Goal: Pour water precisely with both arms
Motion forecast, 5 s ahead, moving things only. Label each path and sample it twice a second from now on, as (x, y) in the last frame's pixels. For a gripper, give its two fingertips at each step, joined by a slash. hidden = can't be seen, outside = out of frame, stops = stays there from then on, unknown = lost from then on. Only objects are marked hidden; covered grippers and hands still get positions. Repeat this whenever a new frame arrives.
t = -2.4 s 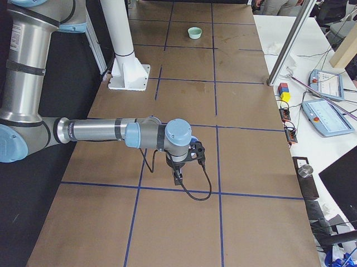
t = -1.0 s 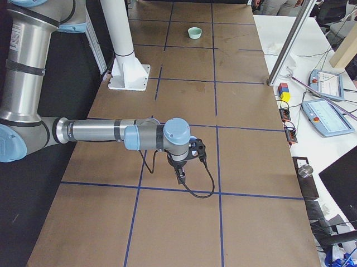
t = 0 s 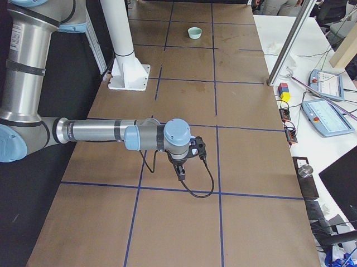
pale green bowl: (195, 33) (195, 33) (195, 33) (195, 33) (195, 33) (194, 33) (194, 36) (193, 46) (193, 56) (192, 66) (191, 71)
robot's left gripper: outside/(192, 4) (194, 10)/(194, 14) (194, 20)/(193, 24) (194, 25)/(194, 30) (194, 30)/(194, 34) (193, 32)/(193, 35) (194, 34)/(194, 35) (198, 41)/(198, 41) (195, 55)/(195, 55) (191, 64)/(191, 64) (191, 71)/(191, 72)

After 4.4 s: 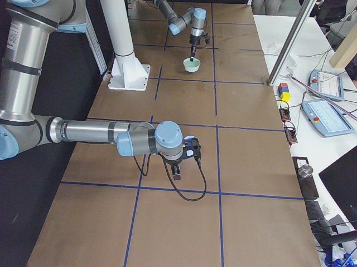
pale green bowl: (192, 65) (191, 71) (191, 76) stops
robot's left gripper: (192, 63)/(192, 63) (190, 71)/(190, 71) (191, 75)/(191, 75) (191, 75)/(191, 76) (193, 70)/(192, 73) (193, 61)/(192, 64) (191, 58)/(191, 61) (191, 56)/(191, 59) (192, 55)/(192, 58) (193, 54)/(193, 57) (194, 52)/(194, 56)
robot's right gripper: (175, 156)/(177, 175) (175, 156)/(177, 174) (175, 155)/(178, 174) (175, 155)/(178, 174) (176, 150)/(180, 168) (175, 144)/(179, 161) (175, 139)/(178, 155) (179, 137)/(182, 152) (177, 134)/(179, 148) (177, 137)/(178, 151) (178, 138)/(179, 151)

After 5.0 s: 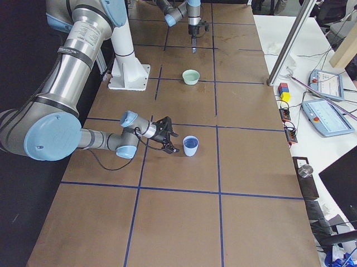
robot's right gripper: (178, 138)/(179, 151) (179, 139)/(180, 152) (181, 138)/(182, 151) (184, 138)/(184, 151) (186, 138)/(186, 151) (186, 139)/(186, 152) (186, 139)/(186, 152) (187, 139)/(187, 152) (188, 141)/(188, 154) (189, 143)/(189, 156) (191, 143)/(190, 156)

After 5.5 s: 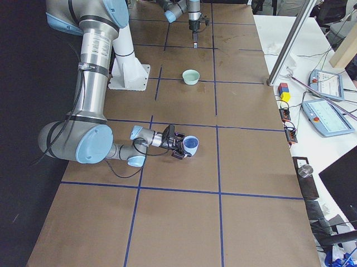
light blue cup: (191, 146) (191, 145) (193, 138) (195, 127) (197, 116) (196, 105) (194, 94) (192, 86) (191, 81) (190, 78) (191, 77)
robot's right gripper: (192, 142)/(192, 155) (194, 140)/(194, 153) (195, 140)/(195, 152) (197, 134)/(198, 144) (199, 116)/(201, 125) (198, 100)/(201, 108) (196, 89)/(198, 96) (192, 84)/(194, 89) (191, 79)/(193, 83) (192, 77)/(195, 79) (192, 77)/(195, 78)

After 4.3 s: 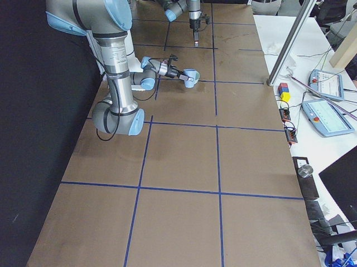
light blue cup: (190, 78) (190, 77) (191, 77) (192, 76) (192, 76) (192, 77) (192, 76) (192, 75) (192, 74) (192, 77) (193, 88)
robot's right gripper: (191, 78)/(194, 81) (192, 78)/(195, 79) (192, 77)/(196, 77) (193, 79)/(196, 77) (193, 80)/(196, 76) (193, 81)/(197, 77) (193, 81)/(197, 77) (193, 80)/(197, 77) (193, 76)/(196, 76) (194, 74)/(196, 79) (195, 85)/(197, 93)

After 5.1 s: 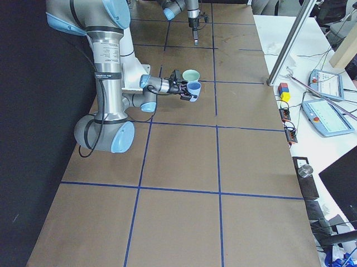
light blue cup: (194, 91) (194, 112) (194, 132) (194, 137) (195, 142) (196, 146) (197, 148) (197, 149) (197, 149) stops
robot's right gripper: (196, 89)/(197, 97) (197, 109)/(198, 119) (196, 130)/(196, 141) (197, 139)/(197, 151) (198, 143)/(197, 154) (199, 143)/(198, 154) (201, 145)/(200, 156) (200, 146)/(200, 157) stops

